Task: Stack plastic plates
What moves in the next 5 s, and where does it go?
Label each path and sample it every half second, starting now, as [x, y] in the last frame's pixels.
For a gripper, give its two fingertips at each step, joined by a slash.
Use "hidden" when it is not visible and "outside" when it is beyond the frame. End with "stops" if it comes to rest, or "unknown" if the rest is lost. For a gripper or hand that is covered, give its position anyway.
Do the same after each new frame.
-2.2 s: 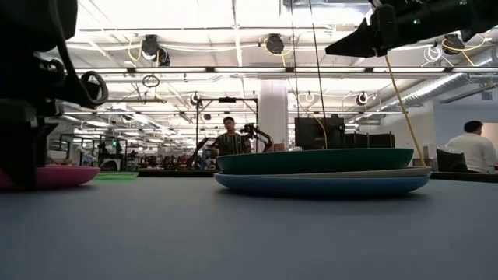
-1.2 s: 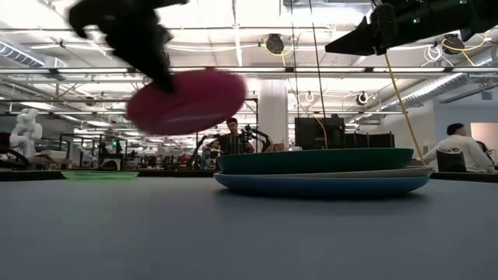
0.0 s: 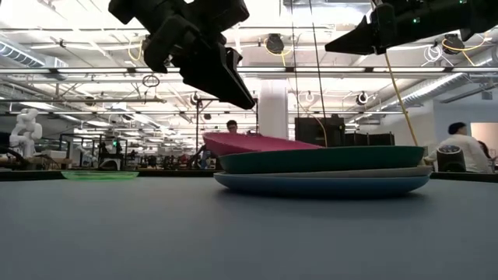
magenta plastic plate: [266, 147] [295, 149] [314, 150] stops
robot's left gripper: [253, 103]/[250, 104] [251, 109]/[248, 110] [216, 113]/[211, 114] [203, 80]/[200, 82] [194, 55]/[193, 56] [186, 68]/[185, 69] [179, 78]/[178, 79] stops
robot's right gripper: [326, 48]/[326, 48] [326, 49]/[326, 49] [330, 63]/[331, 64] [328, 77]/[329, 79] [328, 116]/[330, 117] [383, 146]/[388, 146] [370, 164]/[382, 163] [370, 180]/[378, 179] [367, 174]/[369, 174] [358, 139]/[358, 139] [341, 106]/[341, 106]

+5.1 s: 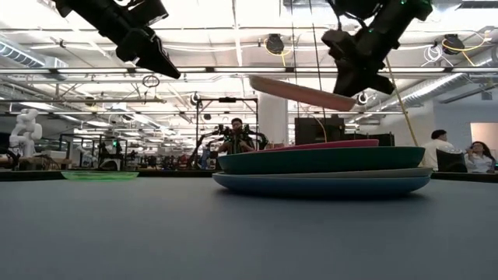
pale peach plastic plate: [302, 93] [313, 117] [324, 141] [297, 149] stops
robot's right gripper: [334, 104]/[335, 104] [352, 133]/[352, 133] [346, 133]/[349, 135] [333, 130]/[336, 131] [331, 130]/[334, 131] [356, 146]/[363, 145] [367, 166]/[375, 163] [367, 180]/[372, 177] [362, 174]/[363, 174] [335, 133]/[335, 133] [299, 71]/[299, 71]

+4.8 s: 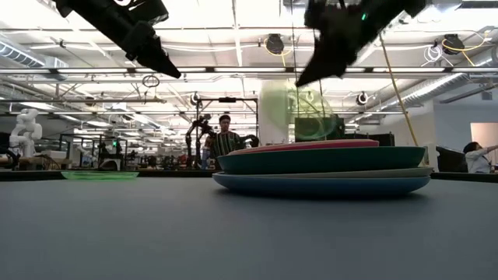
robot's left gripper: [181, 76]/[181, 76] [182, 74]/[182, 74] [183, 73]/[183, 73] [188, 82]/[189, 80] [215, 108]/[217, 107] [235, 105]/[237, 105] [255, 137]/[254, 139] [249, 159]/[248, 160] stops
robot's right gripper: [300, 90]/[300, 90] [309, 61]/[309, 61] [314, 83]/[313, 86] [319, 83]/[315, 88] [321, 71]/[317, 73] [331, 53]/[327, 55] [344, 46]/[340, 49] stops

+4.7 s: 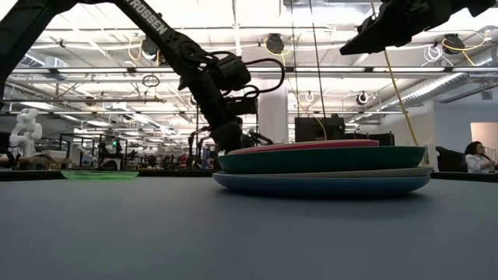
translucent pink plate: hidden hidden hidden hidden hidden hidden [240, 165] [257, 141] [274, 118] [285, 103] hidden
robot's left gripper: [246, 160]/[246, 161] [247, 167]/[247, 172] [244, 170]/[245, 175] [237, 174]/[237, 179] [238, 173]/[238, 177] [238, 174]/[239, 175] [232, 176]/[232, 176] [237, 135]/[237, 135] [251, 91]/[251, 91] [266, 78]/[266, 78] [265, 96]/[263, 93]

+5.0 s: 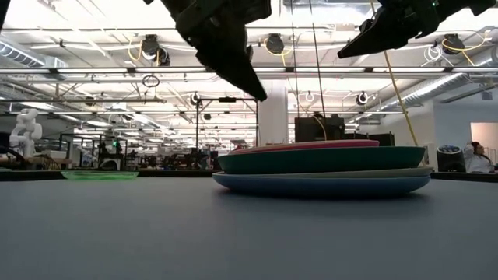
translucent neon pink plate: hidden hidden hidden hidden hidden hidden [8, 188] [8, 188] [8, 188] [21, 177] [35, 166]
robot's left gripper: [265, 96]/[263, 93] [191, 132]/[187, 130] [93, 149]/[78, 149] outside outside outside [12, 186]/[12, 186] outside outside outside outside
robot's right gripper: [342, 54]/[340, 55] [342, 54]/[340, 55] [342, 54]/[340, 55] [341, 50]/[338, 52] [337, 43]/[334, 44] stops

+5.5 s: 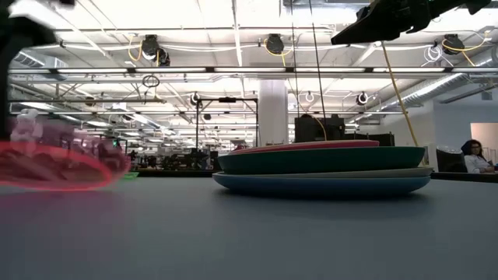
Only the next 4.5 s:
translucent neon pink plate: [48, 156] [128, 140] [207, 125] [259, 120] [270, 129] [280, 139] [289, 141] hidden hidden hidden
robot's left gripper: outside [140, 89]/[140, 89] [193, 96]/[193, 96] [233, 122]/[232, 122] [247, 118]/[240, 121] [247, 116]/[236, 123] [252, 117]/[243, 123] [220, 110]/[212, 112] [158, 120]/[156, 119] [119, 162]/[122, 163]
robot's right gripper: [336, 40]/[333, 41] [337, 43]/[334, 44] [340, 50]/[338, 51] [341, 52]/[339, 54] [342, 52]/[339, 54] [342, 52]/[339, 54] [342, 52]/[339, 54] [342, 52]/[339, 54] [343, 55]/[341, 57] [341, 52]/[338, 53]

